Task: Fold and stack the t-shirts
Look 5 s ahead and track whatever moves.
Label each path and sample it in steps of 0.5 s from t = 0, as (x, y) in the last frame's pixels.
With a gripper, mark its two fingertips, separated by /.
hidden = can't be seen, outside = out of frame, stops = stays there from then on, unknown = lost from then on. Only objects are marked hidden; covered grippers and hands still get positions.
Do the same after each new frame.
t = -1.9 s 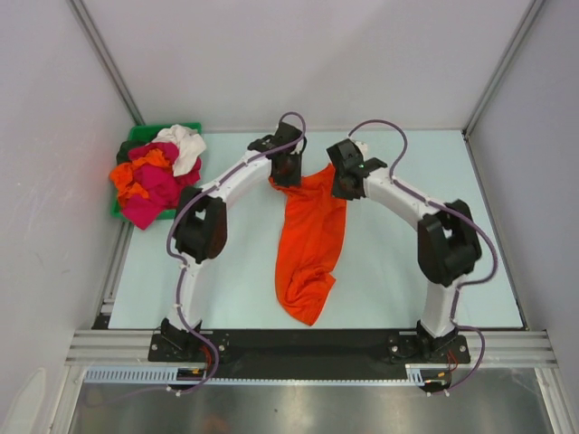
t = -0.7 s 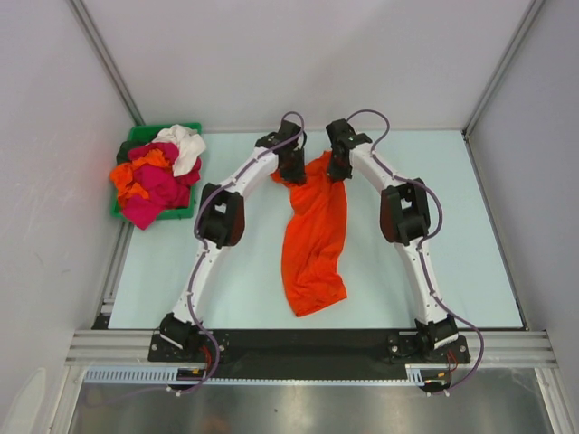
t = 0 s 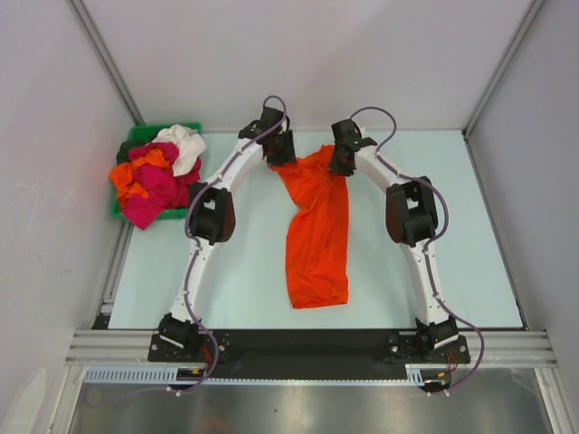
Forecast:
orange t-shirt: (317, 226) (317, 226) (317, 226) (317, 226) (317, 227) (316, 235) (314, 241) (313, 242) (313, 241) (315, 235) (318, 226)
robot's left gripper: (285, 165)/(296, 163) (294, 197)/(303, 197) (296, 248)/(305, 250) (296, 262)/(303, 262) (298, 264)/(304, 265) (296, 285)/(303, 286) (296, 254)/(307, 256) (292, 199)/(300, 198) (297, 191)/(304, 191) (298, 186)/(305, 185) (291, 176)/(299, 174)
robot's right gripper: (333, 171)/(339, 173) (334, 187)/(341, 188) (346, 239)/(351, 239) (344, 251)/(347, 252) (342, 254)/(346, 254) (334, 272)/(337, 273) (334, 239)/(341, 239) (342, 190)/(346, 191) (339, 190)/(343, 191) (342, 183)/(345, 184) (342, 171)/(345, 172)

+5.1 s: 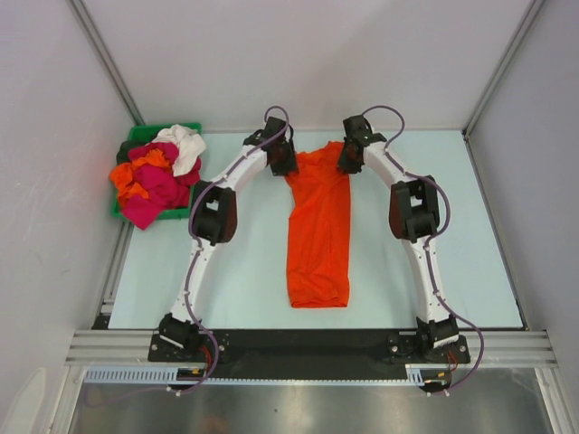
robot's left gripper: (289, 175)/(298, 172) (285, 180)/(296, 178) (289, 262)/(297, 263) (292, 282)/(301, 283) (291, 292)/(299, 293) (286, 290)/(296, 291) (278, 309)/(288, 310) (281, 303)/(293, 302) (284, 298)/(299, 297) (286, 296)/(300, 295) (291, 302)/(301, 300)
robot's right gripper: (341, 170)/(346, 172) (341, 184)/(358, 188) (331, 268)/(331, 268) (333, 292)/(333, 292) (333, 293)/(333, 293) (332, 275)/(337, 274) (352, 293)/(358, 293) (344, 293)/(357, 293) (347, 303)/(360, 304) (341, 300)/(353, 301) (338, 298)/(349, 299)

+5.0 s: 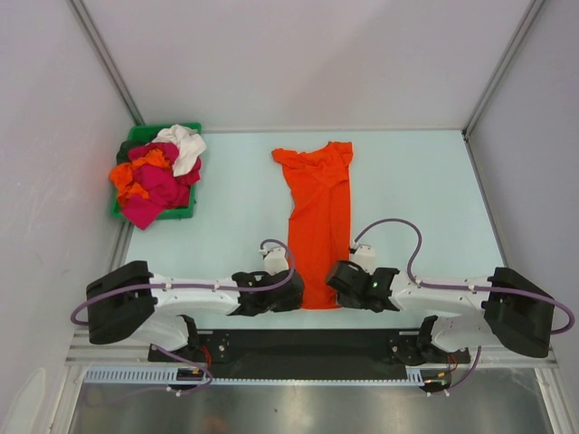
orange t-shirt: (318, 225) (318, 225) (318, 225) (317, 220) (317, 212) (317, 205) (317, 199) stops
robot's left gripper: (291, 301)/(301, 300) (295, 303)/(297, 303) (292, 302)/(292, 302) (292, 290)/(292, 290) (293, 261)/(293, 261) (293, 214)/(293, 214) (295, 194)/(295, 194) (297, 193)/(297, 193) (279, 191)/(303, 186) (297, 192)/(298, 192) (297, 207)/(297, 207)
robot's right gripper: (338, 298)/(349, 299) (341, 299)/(341, 299) (351, 305)/(351, 305) (354, 285)/(354, 285) (355, 257)/(355, 257) (345, 216)/(345, 216) (345, 198)/(345, 198) (342, 200)/(342, 200) (339, 191)/(348, 193) (327, 201)/(327, 201) (327, 211)/(327, 211)

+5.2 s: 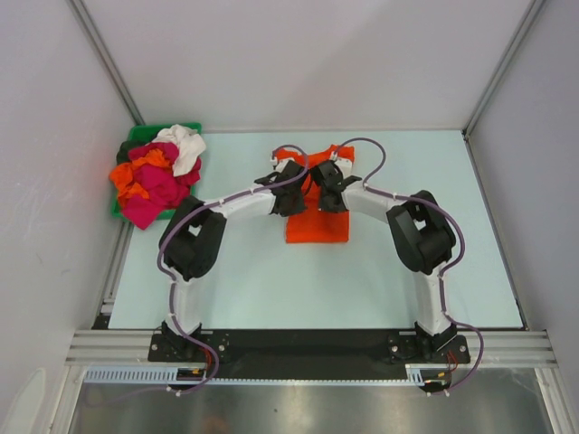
orange t-shirt: (317, 195) (317, 195) (317, 195) (317, 195) (317, 195) (317, 195) (317, 196) (316, 197) (314, 221) (312, 250) (312, 237)
robot's left gripper: (299, 212)/(299, 212) (299, 220)/(299, 220) (293, 221)/(300, 219) (285, 228)/(296, 227) (285, 233)/(296, 232) (281, 242)/(292, 240) (288, 238)/(296, 237) (292, 240)/(292, 240) (296, 270)/(296, 270) (284, 306)/(284, 306) (290, 272)/(290, 272)
robot's right gripper: (329, 207)/(329, 207) (333, 191)/(333, 191) (334, 180)/(341, 182) (336, 206)/(347, 209) (343, 229)/(355, 232) (343, 239)/(354, 241) (344, 238)/(350, 239) (345, 239)/(345, 239) (343, 266)/(343, 266) (349, 301)/(349, 301) (354, 270)/(354, 270)

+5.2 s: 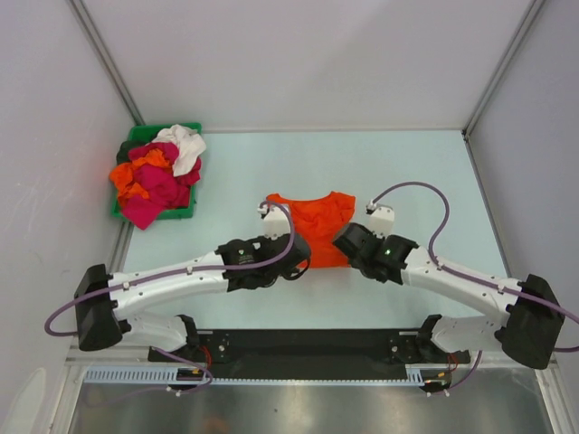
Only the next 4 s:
orange t-shirt: (312, 231) (312, 226) (313, 221) (313, 216) stops
robot's left gripper: (290, 258)/(290, 258) (284, 220)/(284, 220) (285, 201)/(285, 201) (273, 193)/(290, 190) (283, 194)/(297, 192) (289, 207)/(303, 205) (284, 221)/(297, 219) (278, 231)/(292, 228) (279, 234)/(292, 232)
robot's right gripper: (360, 255)/(360, 255) (351, 216)/(351, 216) (345, 194)/(345, 194) (338, 190)/(348, 192) (329, 196)/(330, 196) (329, 211)/(329, 211) (332, 207)/(335, 208) (341, 230)/(343, 230) (339, 237)/(341, 237)

